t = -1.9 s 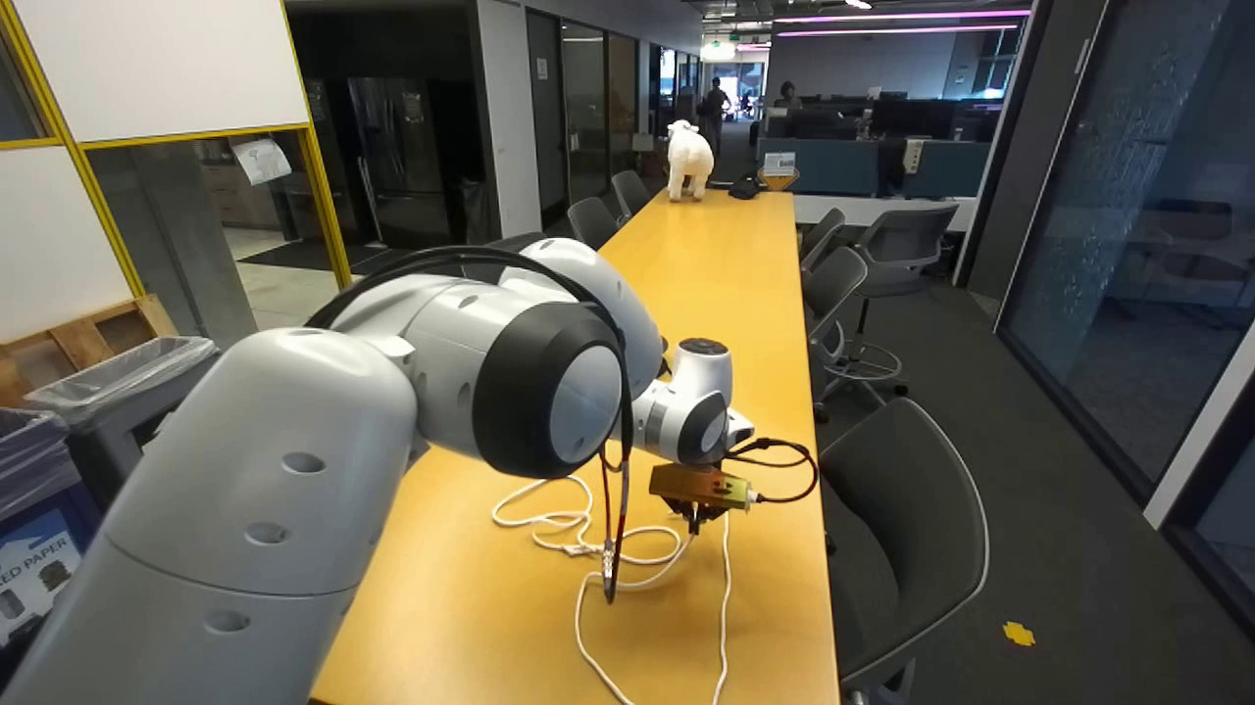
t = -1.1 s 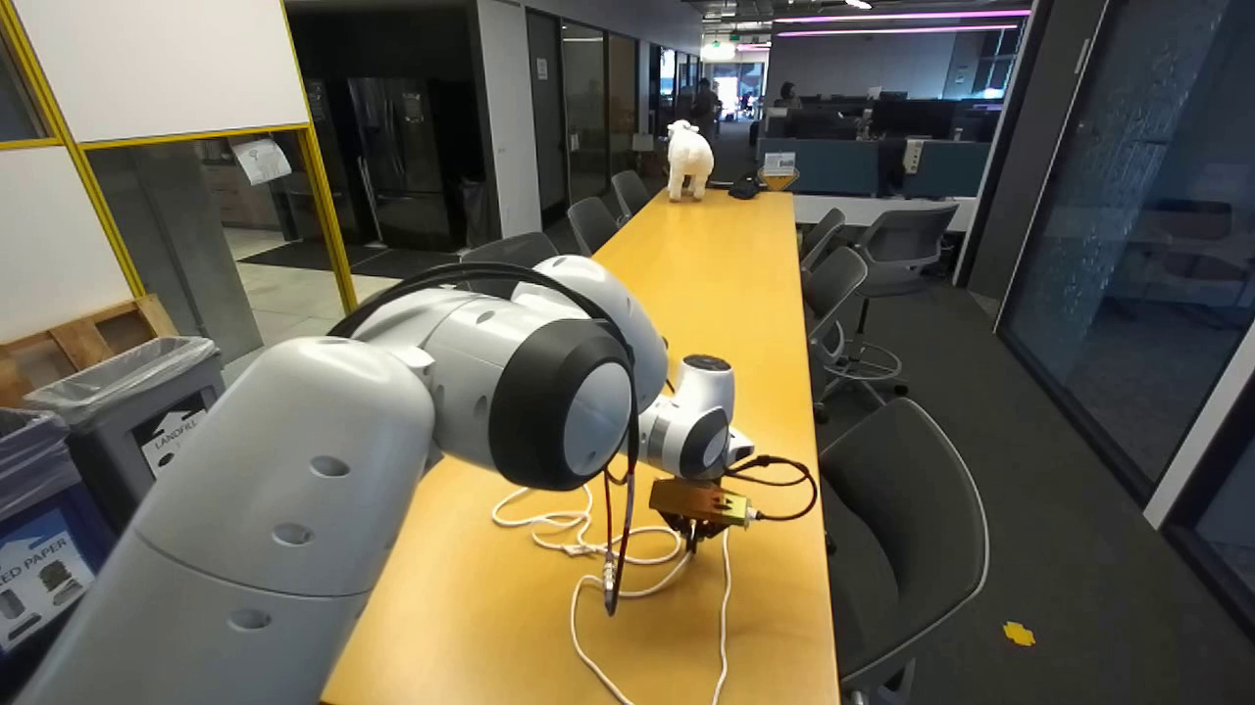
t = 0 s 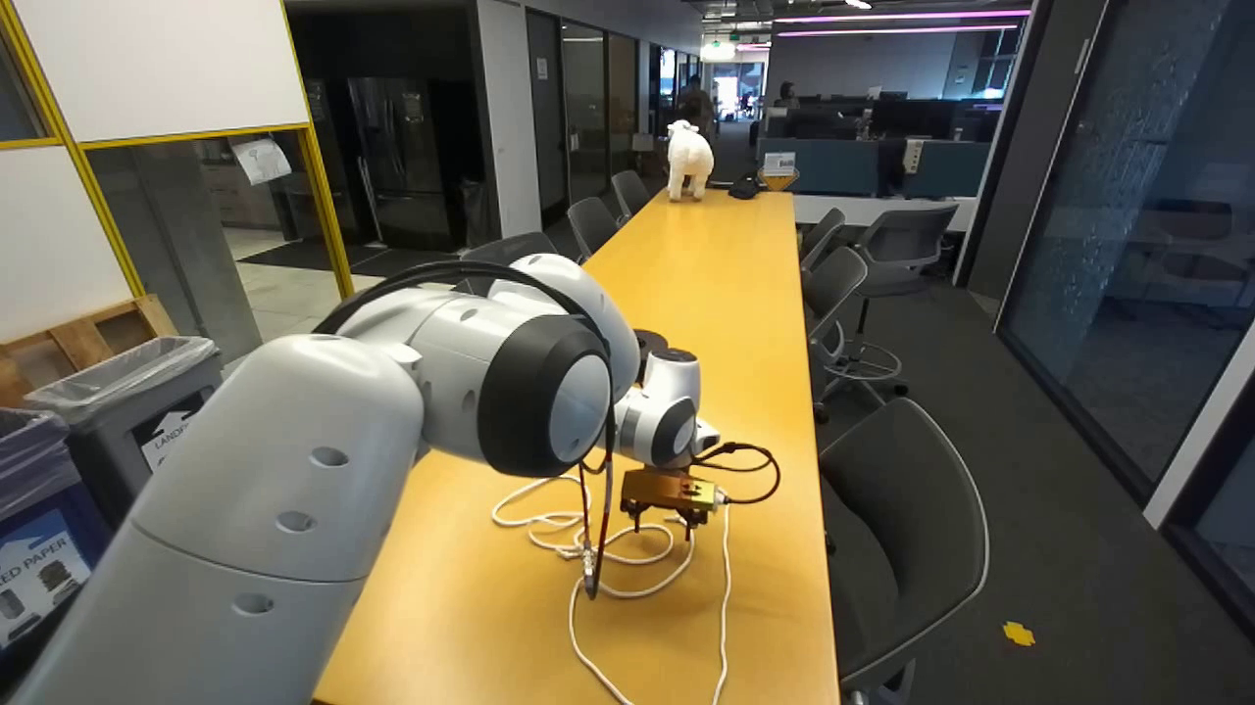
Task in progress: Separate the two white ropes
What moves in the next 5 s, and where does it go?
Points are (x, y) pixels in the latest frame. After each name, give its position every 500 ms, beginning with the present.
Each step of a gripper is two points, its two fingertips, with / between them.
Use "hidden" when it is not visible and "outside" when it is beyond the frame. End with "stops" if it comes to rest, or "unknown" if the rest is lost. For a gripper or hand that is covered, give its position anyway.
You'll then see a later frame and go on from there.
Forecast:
white rope: (578, 527) (578, 527) (578, 527) (578, 527) (578, 527) (580, 527) (580, 526) (579, 525) (573, 524) (563, 522) (551, 521)
gripper: (685, 537)/(638, 531) (644, 523)/(597, 521) (623, 520)/(576, 521) (620, 525)/(572, 525) (619, 527)/(571, 528) (613, 531)/(578, 531) (603, 531)/(595, 531) (599, 531)/(597, 531) (582, 526)/(580, 526) (562, 512)/(560, 512) (526, 508)/(524, 508)

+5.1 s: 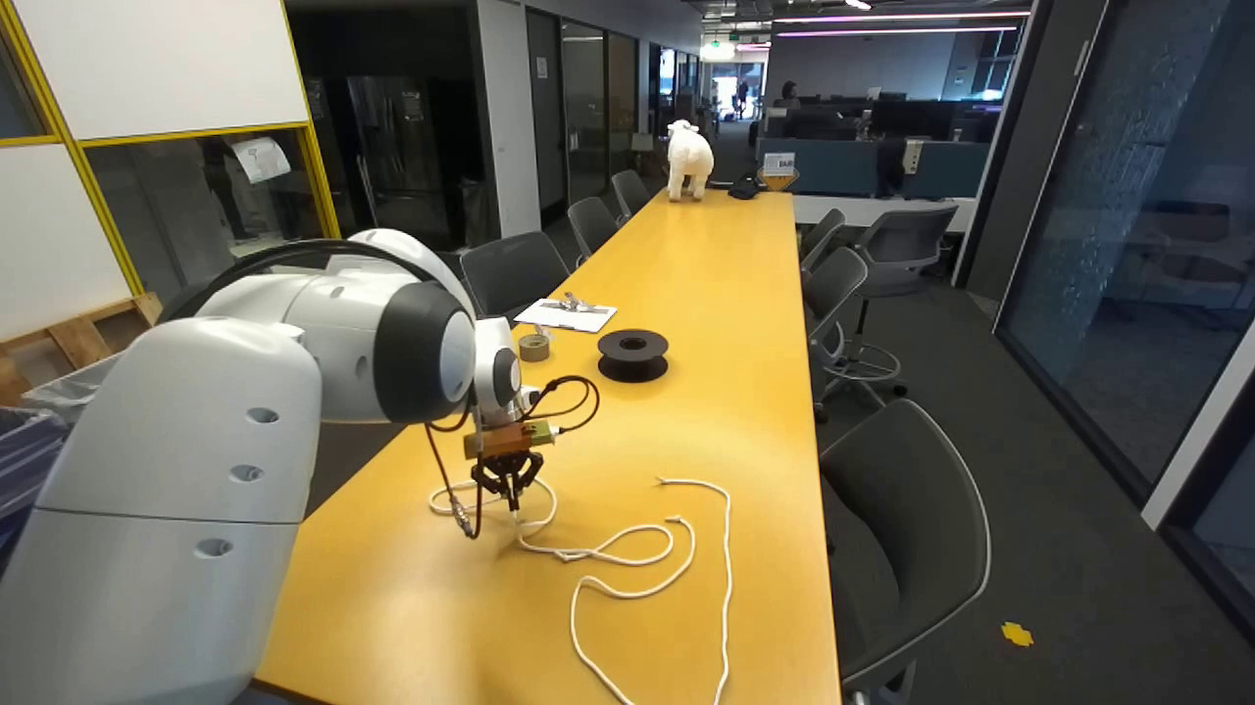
gripper: (516, 507)/(514, 508) (473, 532)/(471, 532) (481, 542)/(479, 542) (517, 540)/(488, 544) (555, 525)/(505, 530) (585, 522)/(537, 524) (606, 527)/(558, 525) (625, 530)/(577, 526) (632, 537)/(585, 529) stops

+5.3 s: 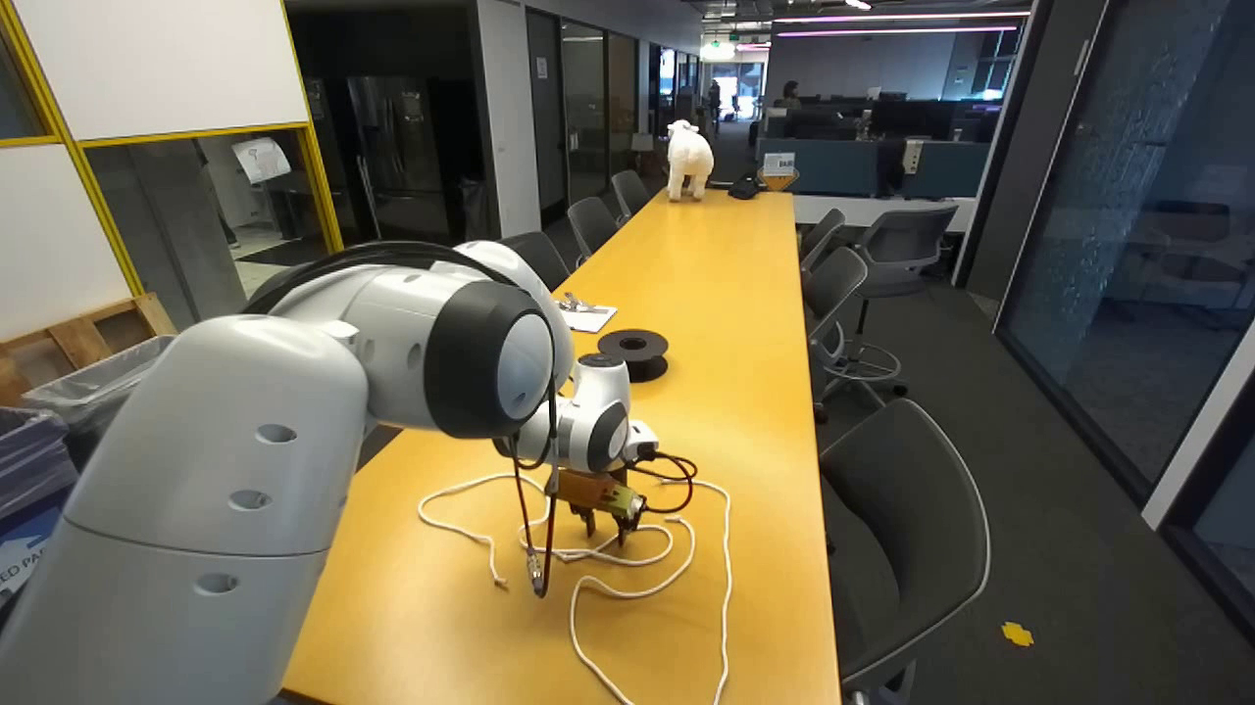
gripper: (621, 541)/(592, 533) (609, 534)/(604, 533) (609, 519)/(603, 518) (614, 499)/(610, 498) (619, 514)/(594, 508) (624, 536)/(578, 523) (624, 536)/(578, 524) (622, 535)/(576, 524) (617, 534)/(571, 523) (612, 532)/(585, 526) (601, 527)/(598, 527)

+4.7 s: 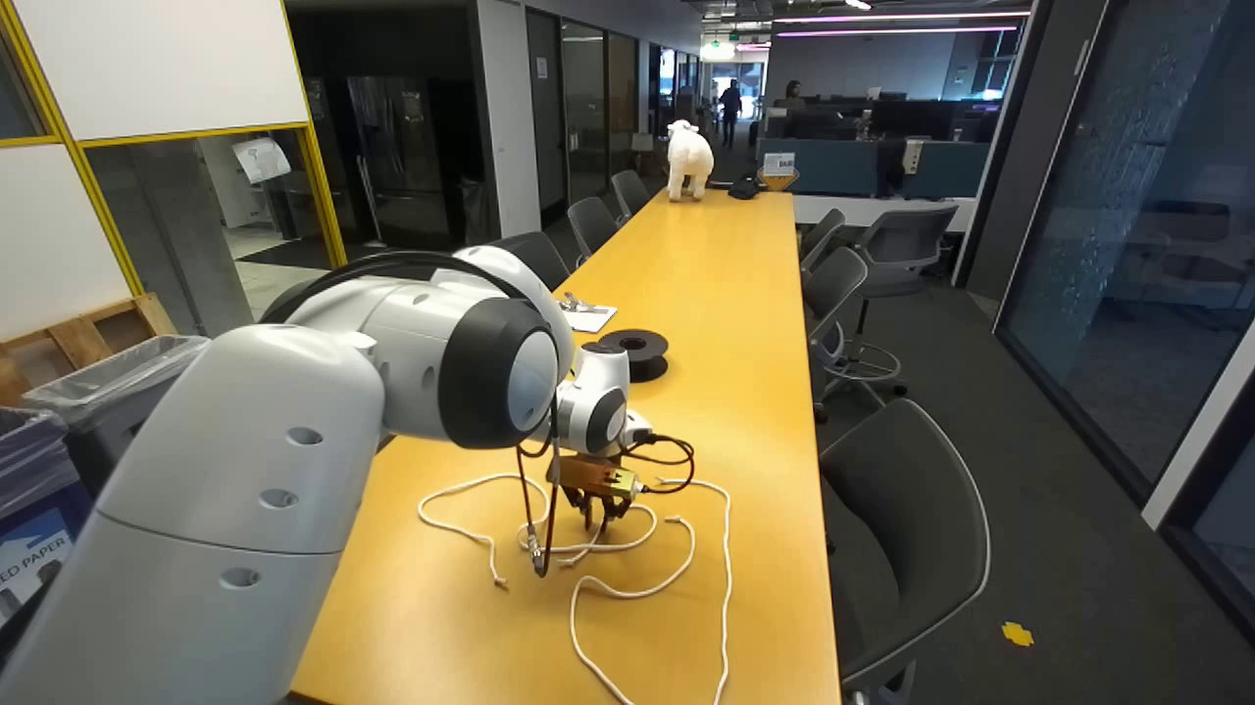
gripper: (605, 529)/(589, 526) (601, 527)/(597, 526) (596, 511)/(593, 510) (595, 485)/(591, 484) (594, 459)/(590, 459) (590, 467)/(586, 467) (576, 476)/(572, 475) (576, 474)/(573, 474) (586, 486)/(564, 484) (588, 486)/(544, 485) (591, 482)/(540, 481)

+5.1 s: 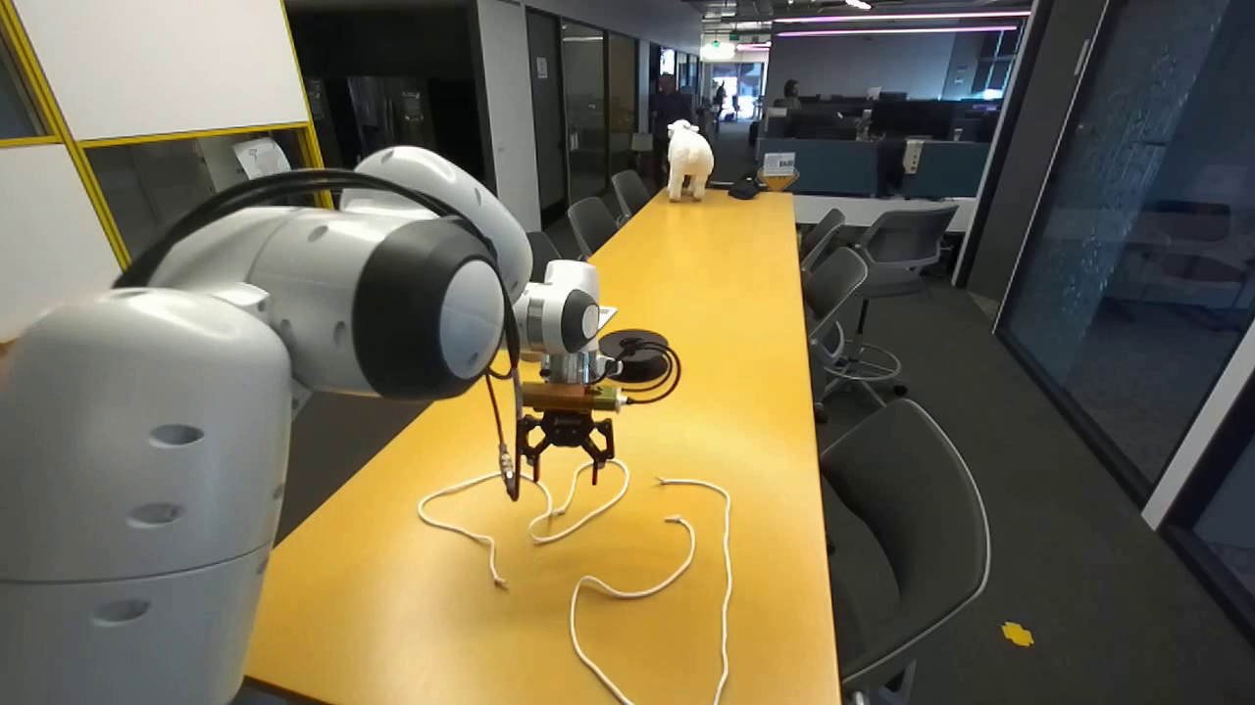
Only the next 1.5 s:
gripper: (594, 483)/(540, 482) (601, 484)/(540, 482) (586, 509)/(517, 504) (564, 511)/(492, 499)

